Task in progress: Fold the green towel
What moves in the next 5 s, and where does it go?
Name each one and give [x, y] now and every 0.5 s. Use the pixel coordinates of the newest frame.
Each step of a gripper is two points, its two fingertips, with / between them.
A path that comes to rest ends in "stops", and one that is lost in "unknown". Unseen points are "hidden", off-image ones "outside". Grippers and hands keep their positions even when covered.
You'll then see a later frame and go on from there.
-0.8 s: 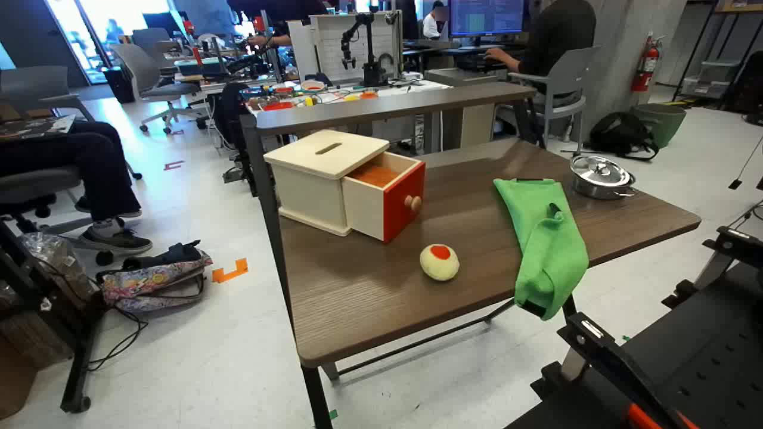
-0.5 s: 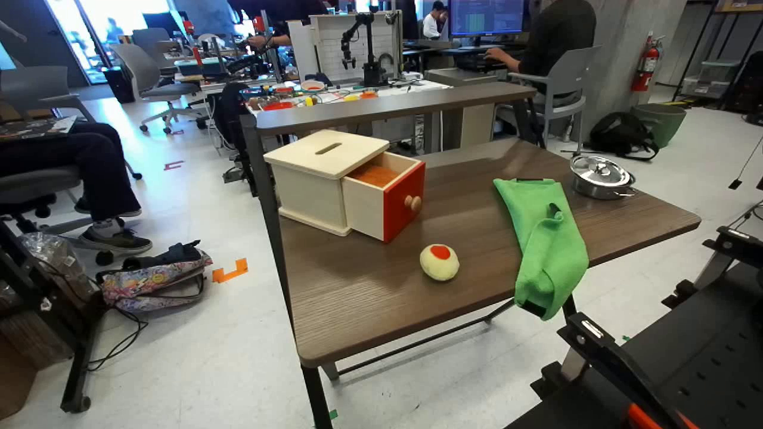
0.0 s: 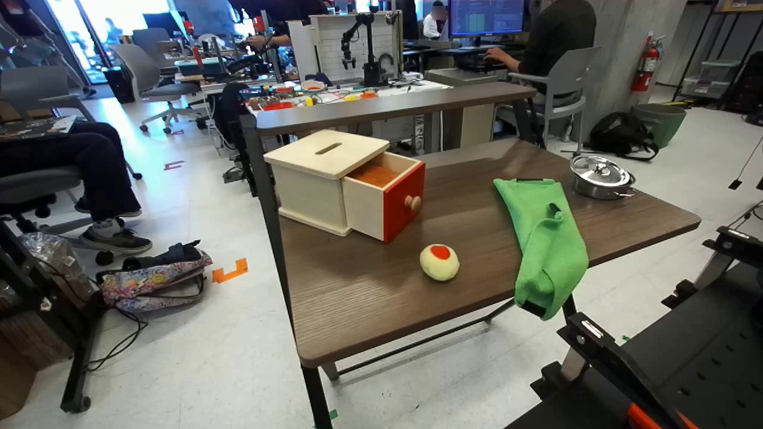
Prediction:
gripper: outside [607, 12]/[583, 21] [584, 92]/[564, 114] [543, 109]/[510, 121] [542, 109]/[505, 116] [546, 106]/[519, 124] [510, 122]/[496, 147] [518, 141]/[509, 166] [533, 142]/[523, 164] [548, 142]/[537, 163] [549, 155]/[540, 174]

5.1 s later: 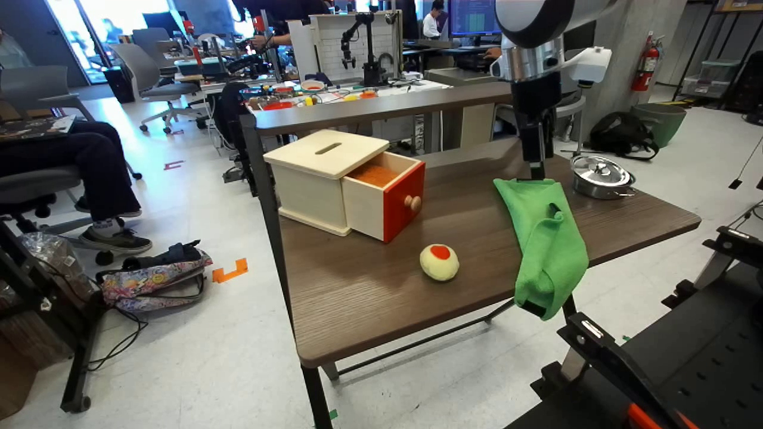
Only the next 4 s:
green towel: [547, 242] [547, 242] [548, 239] [548, 228] [538, 204] [536, 198] [543, 210] [549, 215] [555, 221]
gripper: [547, 158]/[539, 178] [538, 173]/[535, 185] [533, 181]/[533, 182] [527, 168]/[527, 169] [521, 134]/[521, 134] [523, 139]/[522, 140] [530, 176]/[530, 177] [533, 196]/[535, 200] [531, 185]/[538, 206]

